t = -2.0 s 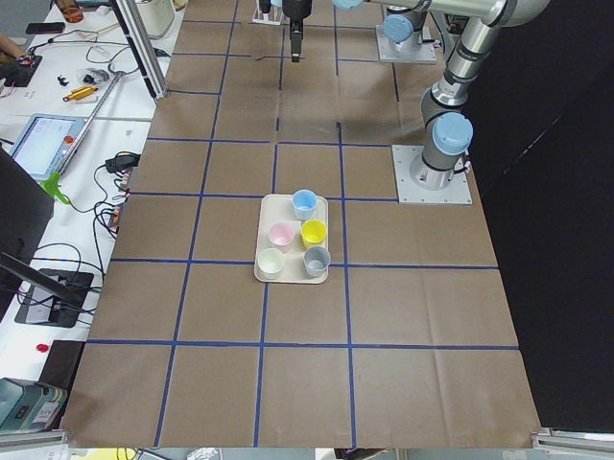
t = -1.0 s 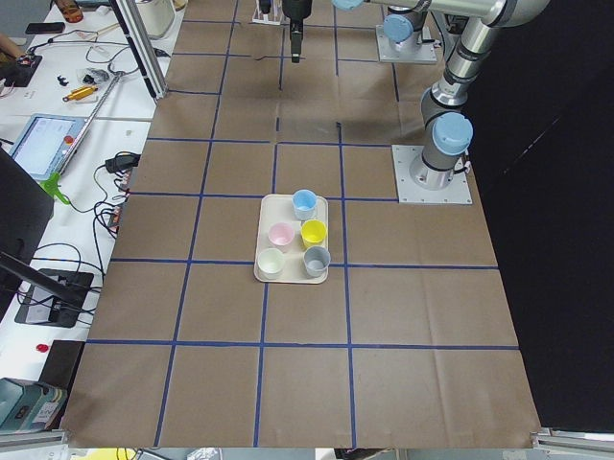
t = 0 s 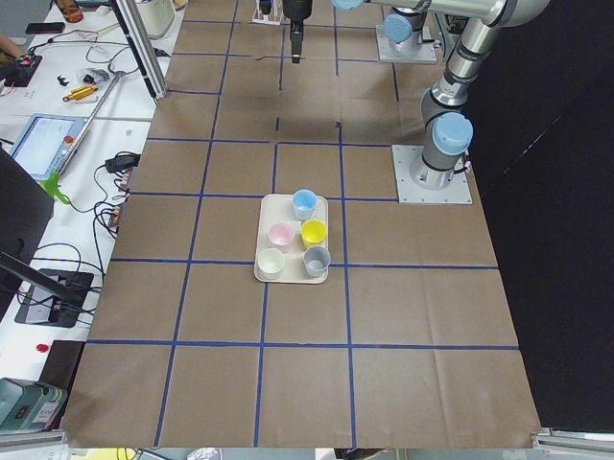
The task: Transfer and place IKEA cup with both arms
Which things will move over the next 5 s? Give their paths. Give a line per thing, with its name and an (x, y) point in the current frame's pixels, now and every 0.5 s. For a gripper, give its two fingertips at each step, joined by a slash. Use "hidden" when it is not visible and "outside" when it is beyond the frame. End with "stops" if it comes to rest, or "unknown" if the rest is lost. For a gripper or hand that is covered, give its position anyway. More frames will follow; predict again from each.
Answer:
robot's left gripper: (296, 63)/(296, 44) (296, 62)/(297, 42) (301, 64)/(300, 39) (313, 77)/(313, 47) (306, 52)/(303, 20) (294, 13)/outside (299, 5)/outside (306, 1)/outside outside outside outside

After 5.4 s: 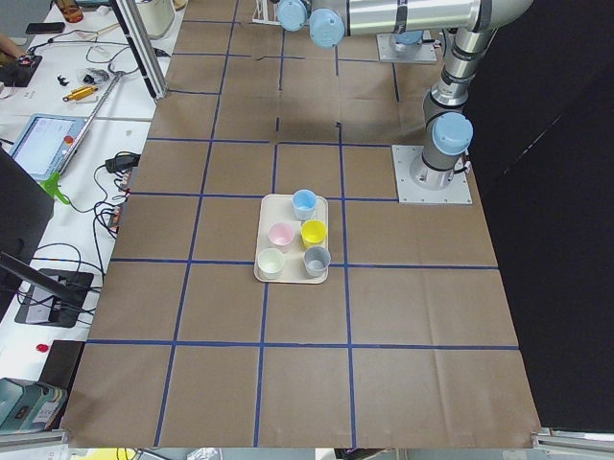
light blue cup: hidden hidden hidden hidden hidden hidden (278, 153) (277, 186) (277, 198) stops
robot's left gripper: outside outside outside outside (321, 52)/(321, 51) (304, 100)/(304, 100) (286, 135)/(287, 135) (283, 176)/(283, 176) (282, 189)/(283, 188) (283, 191)/(284, 191) (275, 194)/(284, 179)

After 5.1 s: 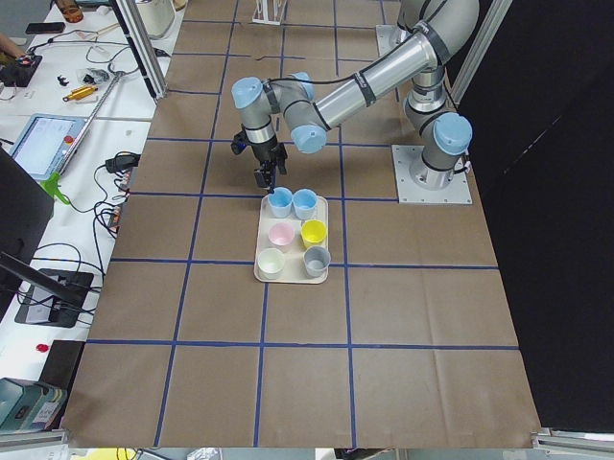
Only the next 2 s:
robot's left gripper: (272, 192)/(283, 175) (263, 135)/(276, 116) (283, 72)/(288, 54) (292, 56)/(296, 39) (292, 64)/(293, 47)

